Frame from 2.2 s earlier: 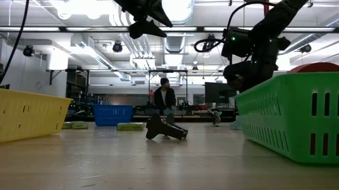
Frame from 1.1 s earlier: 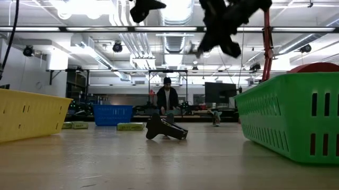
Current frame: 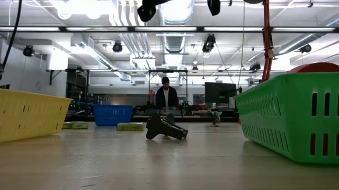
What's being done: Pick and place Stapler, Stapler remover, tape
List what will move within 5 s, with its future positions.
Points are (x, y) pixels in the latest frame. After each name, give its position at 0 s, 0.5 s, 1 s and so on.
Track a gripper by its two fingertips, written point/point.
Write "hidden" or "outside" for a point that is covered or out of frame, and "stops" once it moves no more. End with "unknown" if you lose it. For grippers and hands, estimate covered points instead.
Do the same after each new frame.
light blue staple remover: hidden hidden hidden hidden hidden hidden (167, 9) (142, 52) (116, 95) hidden hidden
robot's left gripper: outside outside outside outside outside outside (167, 4)/(167, 4) (136, 62)/(136, 62) (112, 97)/(112, 97) (112, 98)/(114, 98) (124, 85)/(127, 82)
robot's right gripper: outside outside outside outside outside outside (182, 2)/(185, 11) (185, 13)/(189, 21) (186, 17)/(189, 23) (191, 39)/(195, 45) (202, 65)/(208, 72)

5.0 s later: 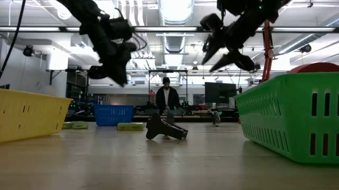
robot's left gripper: (124, 85)/(127, 82) (151, 50)/(153, 47) (161, 28)/(162, 25) stops
robot's right gripper: (202, 65)/(208, 72) (214, 89)/(220, 95) (218, 100)/(223, 106) (222, 105)/(226, 110) (224, 107)/(228, 112) (223, 106)/(227, 111) (219, 106)/(223, 111) (216, 107)/(220, 111) (213, 101)/(218, 106) (207, 112)/(211, 117) (211, 113)/(214, 117)

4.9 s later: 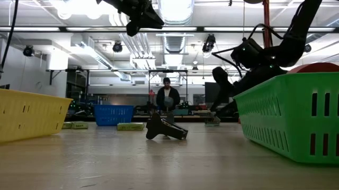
teal staple remover: (213, 119) (213, 119) (213, 119) (213, 119) (212, 119) (212, 119) (209, 117) (200, 106) (184, 88) (168, 70) (156, 52)
robot's left gripper: (161, 28)/(162, 24) (160, 28)/(162, 25) (160, 28)/(162, 25) (160, 29)/(162, 26) (160, 29)/(162, 26) (160, 29)/(162, 26) (160, 29)/(162, 26) (160, 29)/(161, 26) (159, 31)/(161, 27) (144, 44)/(146, 41) (142, 35)/(144, 30)
robot's right gripper: (209, 111)/(213, 115) (211, 110)/(214, 113) (215, 111)/(217, 115) (212, 109)/(215, 113) (211, 111)/(214, 116) (213, 114)/(214, 115) (213, 114)/(213, 114) (205, 104)/(205, 104) (188, 87)/(188, 87) (169, 69)/(169, 69) (162, 49)/(162, 49)

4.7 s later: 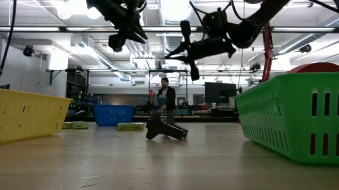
teal staple remover: (162, 63) (153, 44) (151, 43) (152, 42) (151, 42) (151, 41) (152, 40) (137, 61) (121, 82) (112, 94) hidden
robot's left gripper: (143, 42)/(145, 39) (141, 37)/(143, 32) (143, 34)/(145, 30) (144, 35)/(146, 31) (145, 36)/(148, 32) (149, 38)/(151, 34) (151, 35)/(151, 34) (139, 48)/(139, 48) (114, 76)/(114, 76) (110, 95)/(111, 94) (116, 90)/(118, 88)
robot's right gripper: (165, 58)/(165, 59) (159, 39)/(159, 39) (157, 38)/(157, 38) (158, 37)/(158, 37) (157, 36)/(157, 36) (157, 35)/(157, 35) (157, 34)/(157, 34) (156, 35)/(156, 37) (156, 44)/(158, 51) (162, 51)/(164, 57) (167, 51)/(168, 56)

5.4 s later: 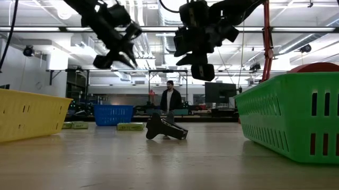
black staple remover: (165, 128) (165, 128) (165, 128) (165, 128) (163, 128) (163, 128) (158, 101) (153, 74) (157, 37) (157, 9) (156, 4)
robot's left gripper: (133, 67)/(136, 65) (144, 42)/(146, 39) (143, 26)/(144, 21) (139, 25)/(140, 21) (137, 25)/(138, 21) (137, 26)/(138, 21) (137, 27)/(138, 23) (137, 27)/(138, 23) (141, 13)/(141, 8) (144, 7)/outside (146, 6)/outside
robot's right gripper: (175, 56)/(177, 63) (183, 67)/(187, 78) (183, 78)/(187, 87) (177, 104)/(182, 112) (168, 116)/(173, 122) (164, 117)/(168, 121) (166, 121)/(167, 121) (158, 81)/(158, 81) (164, 34)/(164, 34) (166, 13)/(166, 13) (164, 7)/(164, 7)

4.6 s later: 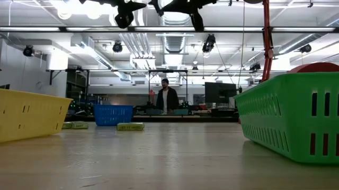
black staple remover: (156, 6) (156, 3) (156, 2) (155, 2) (149, 17) (138, 40) (127, 63) hidden hidden hidden hidden
robot's left gripper: (145, 6)/outside (146, 6)/outside (149, 4)/outside (151, 4)/outside (150, 1)/outside (147, 6)/(147, 5) (122, 57)/(123, 57) (111, 89)/(111, 89) (121, 83)/(125, 78) (133, 67)/(137, 61) (143, 53)/(148, 46)
robot's right gripper: (165, 10)/(165, 10) (164, 6)/(164, 6) (163, 6)/(163, 6) (163, 6)/(163, 6) (163, 6)/(163, 6) (163, 8)/(163, 8) (168, 20)/(172, 29) (168, 20)/(172, 29) (171, 25)/(172, 28) (191, 4)/(191, 4) (229, 28)/(229, 28)

